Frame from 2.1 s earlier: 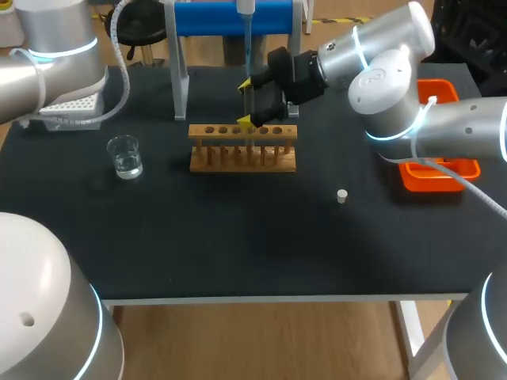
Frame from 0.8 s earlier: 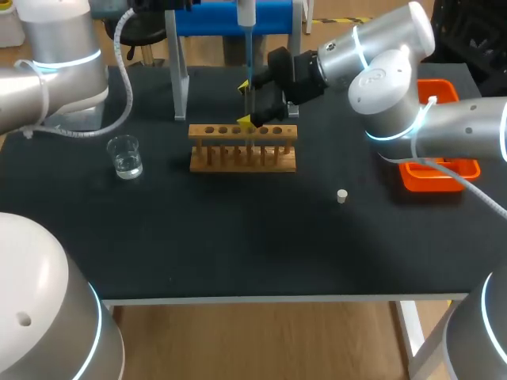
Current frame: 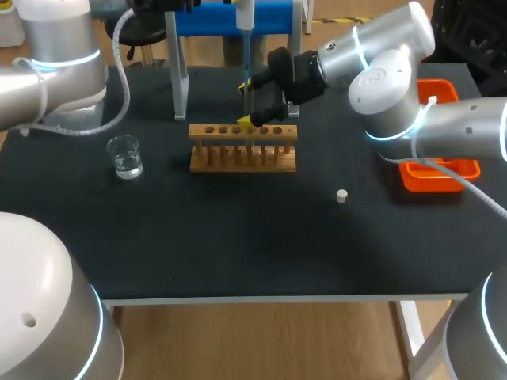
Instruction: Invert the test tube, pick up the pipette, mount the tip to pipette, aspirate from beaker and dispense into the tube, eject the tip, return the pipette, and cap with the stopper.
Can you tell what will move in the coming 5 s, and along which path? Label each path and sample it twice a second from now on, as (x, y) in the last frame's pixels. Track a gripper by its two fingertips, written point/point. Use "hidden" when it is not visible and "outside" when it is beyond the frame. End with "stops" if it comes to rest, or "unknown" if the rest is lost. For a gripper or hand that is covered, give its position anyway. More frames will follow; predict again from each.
white and blue pipette: (245, 11) (245, 9) (247, 10) (248, 12) (247, 12) (246, 15) (246, 19) (246, 22) (246, 27) (246, 30) (246, 33)
robot's left gripper: outside outside outside outside outside outside outside outside/(254, 2) outside/(254, 8) (254, 4)/(253, 12) (255, 7)/(254, 15)

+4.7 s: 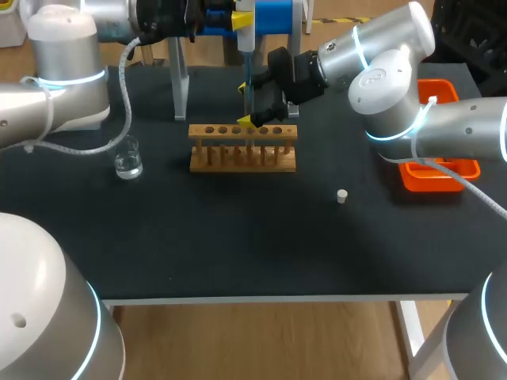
robot's right gripper: (237, 123)/(238, 94) (237, 123)/(238, 94) (237, 123)/(238, 94) (237, 123)/(238, 94) (237, 123)/(238, 94) (237, 123)/(238, 94) (244, 119)/(244, 90) (268, 116)/(268, 86) (289, 105)/(291, 75) (298, 85)/(300, 55) (307, 51)/(311, 20)

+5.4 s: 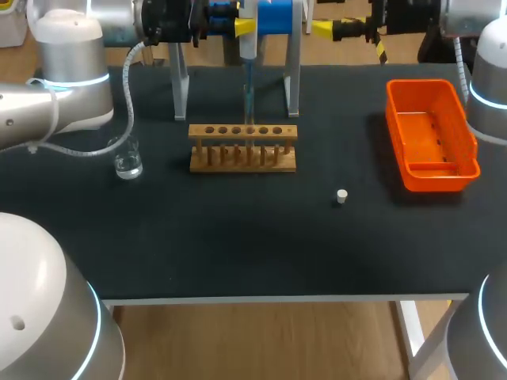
robot's right gripper: (309, 26)/outside outside outside outside outside outside outside outside outside outside outside

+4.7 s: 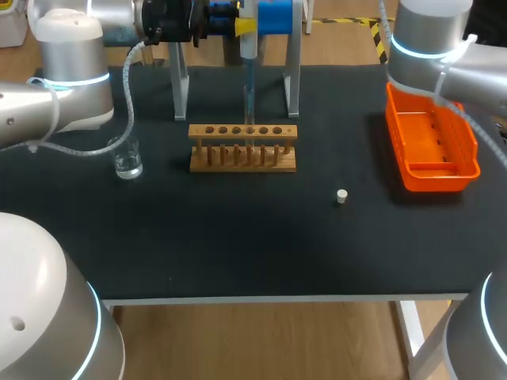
robot's right gripper: outside outside (308, 54)/(307, 23) (286, 95)/(284, 64) (260, 111)/(256, 84) (243, 117)/(241, 91) (235, 124)/(236, 97) (235, 127)/(237, 100) stops

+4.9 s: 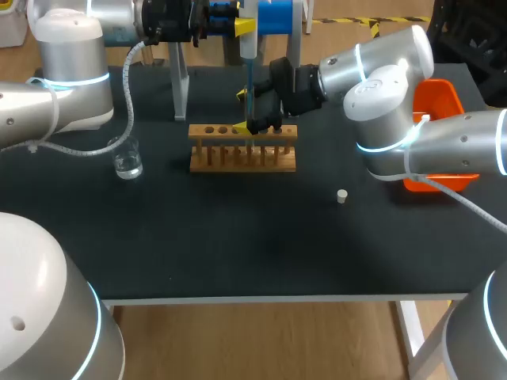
white and blue pipette: (249, 37) (249, 34) (249, 29) (250, 23) (253, 16) (253, 12) (253, 7) (233, 25) (224, 73) (233, 98) (242, 99)
robot's left gripper: (257, 13)/(256, 20) (257, 10)/(257, 17) (258, 3)/(258, 11) outside/(259, 4) outside outside outside outside (231, 49)/(232, 59) (243, 78)/(244, 88) (253, 76)/(254, 86)

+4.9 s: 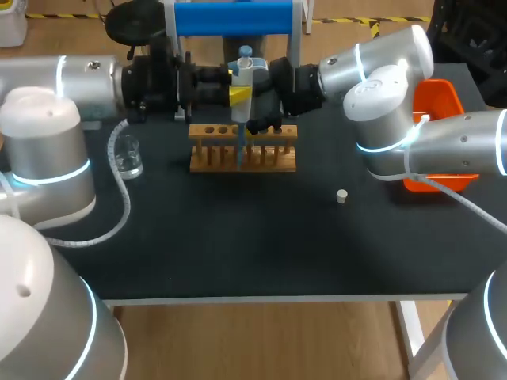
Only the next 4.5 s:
robot's right gripper: (232, 128)/(235, 101) (232, 128)/(235, 101) (235, 126)/(238, 99) (255, 123)/(257, 95) (272, 117)/(273, 87) (284, 109)/(282, 76) (282, 105)/(277, 70) (269, 110)/(262, 77) (258, 118)/(252, 85) (248, 121)/(242, 88)

